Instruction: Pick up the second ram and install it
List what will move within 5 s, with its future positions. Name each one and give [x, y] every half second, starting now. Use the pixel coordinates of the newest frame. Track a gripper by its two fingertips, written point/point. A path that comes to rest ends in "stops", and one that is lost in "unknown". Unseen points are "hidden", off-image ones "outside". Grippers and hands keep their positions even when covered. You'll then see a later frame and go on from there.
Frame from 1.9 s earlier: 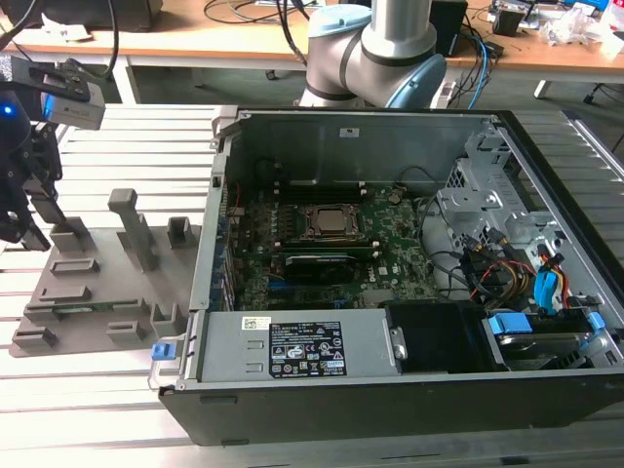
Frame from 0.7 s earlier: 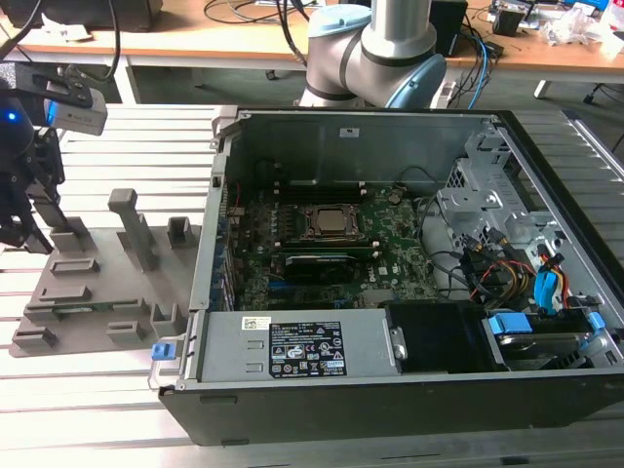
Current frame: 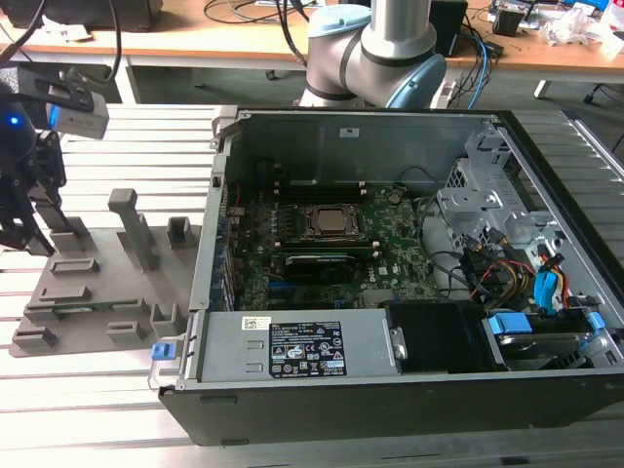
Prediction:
black robot gripper: [48, 254]/[63, 228] [49, 256]/[65, 230] [50, 257]/[66, 231] [51, 259]/[67, 232] [52, 260]/[68, 234] [54, 262]/[69, 235] [56, 265]/[71, 238] [58, 268]/[73, 241] [59, 269]/[74, 244] [61, 272]/[76, 247] [63, 275]/[78, 249]

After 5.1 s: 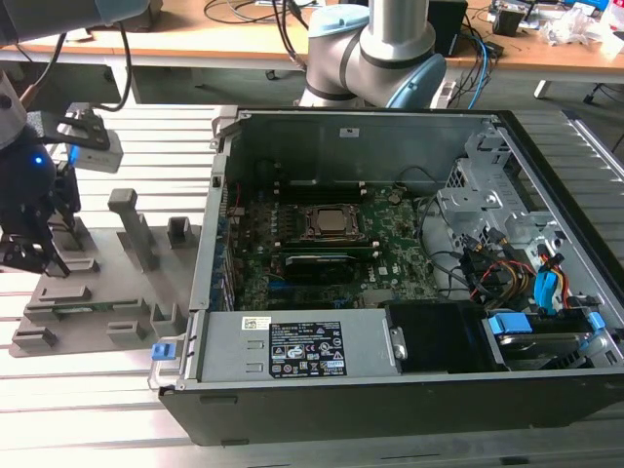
black robot gripper: [63, 276]/[78, 250] [64, 277]/[79, 252] [66, 279]/[80, 253] [68, 281]/[82, 256] [70, 284]/[84, 258] [72, 285]/[85, 260] [73, 287]/[86, 262] [74, 289]/[87, 264] [76, 290]/[88, 265] stops

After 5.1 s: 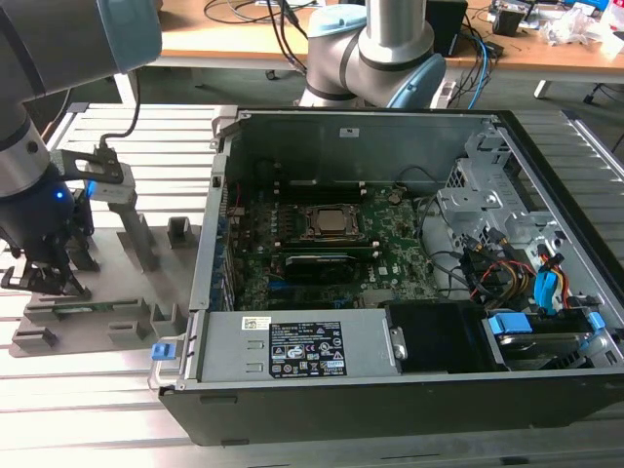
black robot gripper: [78, 293]/[91, 268] [80, 295]/[92, 271] [81, 296]/[93, 272] [82, 304]/[93, 280] [84, 311]/[94, 286] [86, 314]/[97, 290] [88, 318]/[99, 295] [89, 317]/[99, 297] [90, 314]/[97, 298] [91, 312]/[96, 300] [92, 310]/[95, 301]

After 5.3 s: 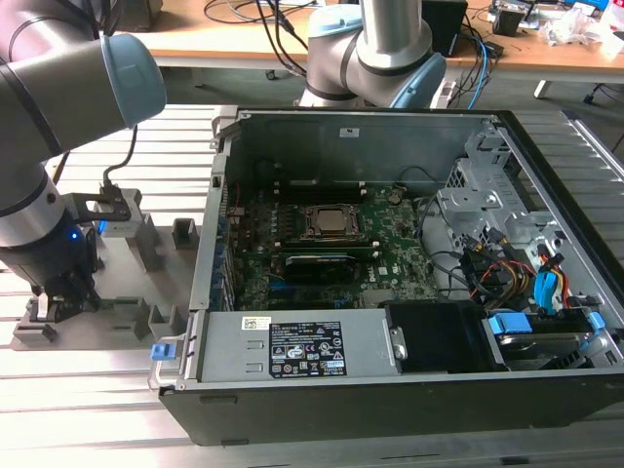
green RAM stick: [87, 304] [85, 302] [83, 301] [82, 300] [81, 298] [79, 296] [77, 293] [76, 290] [74, 288] [73, 285] [72, 283]
black robot gripper: [93, 308]/[95, 302] [91, 306]/[93, 300] [90, 305]/[92, 299] [89, 303]/[91, 298] [89, 302]/[91, 296] [87, 300]/[89, 294] [85, 297]/[87, 291] [83, 294]/[85, 289] [82, 292]/[84, 286] [81, 289]/[82, 283] [79, 287]/[81, 281]

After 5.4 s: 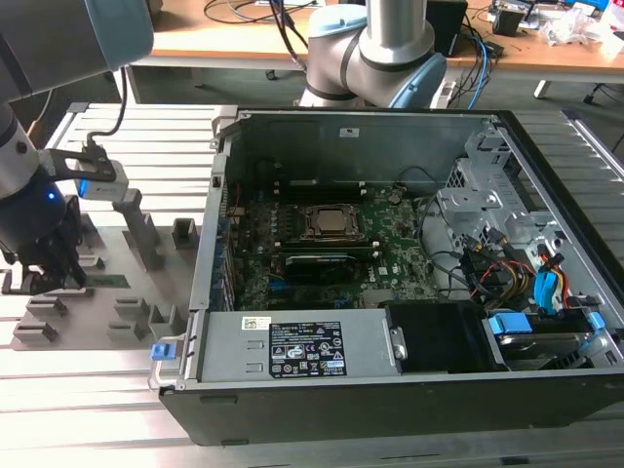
green RAM stick: [71, 281] [70, 279] [68, 276] [66, 273] [64, 268] [62, 264] [59, 259] [56, 254] [53, 250] [51, 245] [48, 240]
black robot gripper: [78, 285]/[80, 279] [76, 283]/[78, 277] [75, 280]/[77, 274] [72, 277]/[74, 271] [69, 273]/[71, 267] [67, 269]/[68, 263] [64, 264]/[66, 258] [60, 259]/[62, 253] [57, 255]/[59, 249] [55, 250]/[57, 244] [52, 245]/[54, 239]

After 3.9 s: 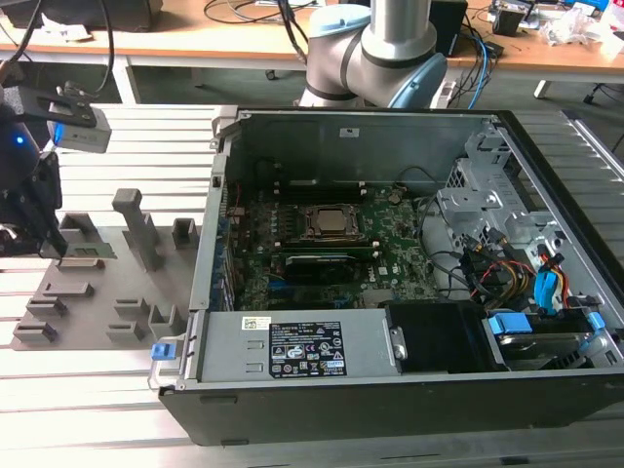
green RAM stick: [54, 251] [51, 246] [49, 241] [45, 236] [42, 230] [39, 224] [35, 217] [32, 211] [28, 203] [24, 196] [19, 187]
black robot gripper: [58, 255]/[59, 250] [55, 251]/[57, 245] [52, 246]/[54, 241] [49, 241]/[51, 235] [46, 235]/[48, 229] [42, 229]/[44, 223] [38, 222]/[40, 216] [34, 215]/[36, 210] [30, 208]/[32, 202] [25, 201]/[27, 195] [19, 192]/[21, 186]

